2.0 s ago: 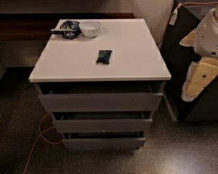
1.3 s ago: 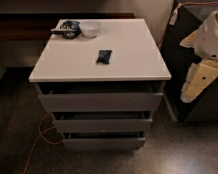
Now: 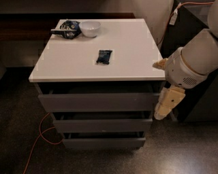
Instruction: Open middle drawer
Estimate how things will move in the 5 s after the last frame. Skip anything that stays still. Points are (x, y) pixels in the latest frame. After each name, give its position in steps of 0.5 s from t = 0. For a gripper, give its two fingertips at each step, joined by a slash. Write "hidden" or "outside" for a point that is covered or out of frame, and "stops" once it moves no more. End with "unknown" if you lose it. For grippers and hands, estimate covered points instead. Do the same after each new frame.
robot gripper: (153, 66)/(157, 118) (150, 68)/(154, 121) (145, 72)/(150, 124) (131, 81)/(138, 132) (118, 90)/(127, 140) (110, 98)/(119, 146) (103, 105)/(112, 151) (100, 111)/(109, 153) (97, 114)/(107, 155) (96, 116)/(106, 156) (94, 119)/(105, 157)

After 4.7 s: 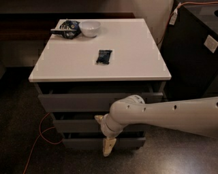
robot gripper: (95, 117)/(106, 156) (94, 119)/(105, 158) (95, 121)/(106, 158) (97, 121)/(107, 158) (99, 121)/(108, 157) (101, 124)/(107, 150) (104, 127)/(107, 143) (106, 126)/(107, 140) (110, 118)/(111, 144) (113, 112)/(114, 146) (113, 112)/(113, 145)

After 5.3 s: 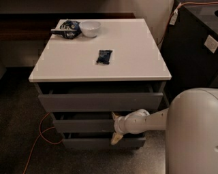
robot gripper: (112, 113)/(112, 144) (110, 117)/(109, 135) (109, 119)/(109, 127) (109, 120)/(108, 128) (108, 122)/(107, 129) (108, 122)/(107, 129) (107, 122)/(107, 129) (107, 122)/(107, 130) (107, 123)/(106, 130) (107, 123)/(106, 131) (105, 125)/(105, 137)

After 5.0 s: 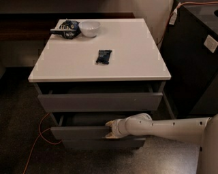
robot gripper: (105, 125)/(105, 137) (95, 123)/(100, 161) (89, 129)/(92, 159) (88, 134)/(89, 149) (93, 137)/(94, 139) (98, 132)/(99, 134) (103, 128)/(103, 130) (104, 125)/(104, 127) (105, 123)/(105, 125) (106, 121)/(106, 123) (107, 121)/(107, 123)

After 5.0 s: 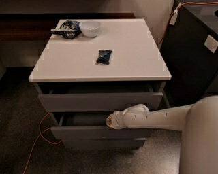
gray drawer: (103, 125) (103, 126) (103, 128) (103, 130) (103, 130) (103, 130) (103, 131) (103, 132) (103, 133) (103, 134) (102, 136)
robot gripper: (107, 121)/(107, 123) (105, 123)/(106, 125) (104, 126)/(104, 128) (103, 130)/(103, 132) (102, 130)/(103, 133) (102, 131)/(102, 133) (102, 132)/(102, 134) (100, 134)/(100, 136) (99, 136)/(99, 138) (99, 137)/(99, 139) (98, 139)/(98, 141)

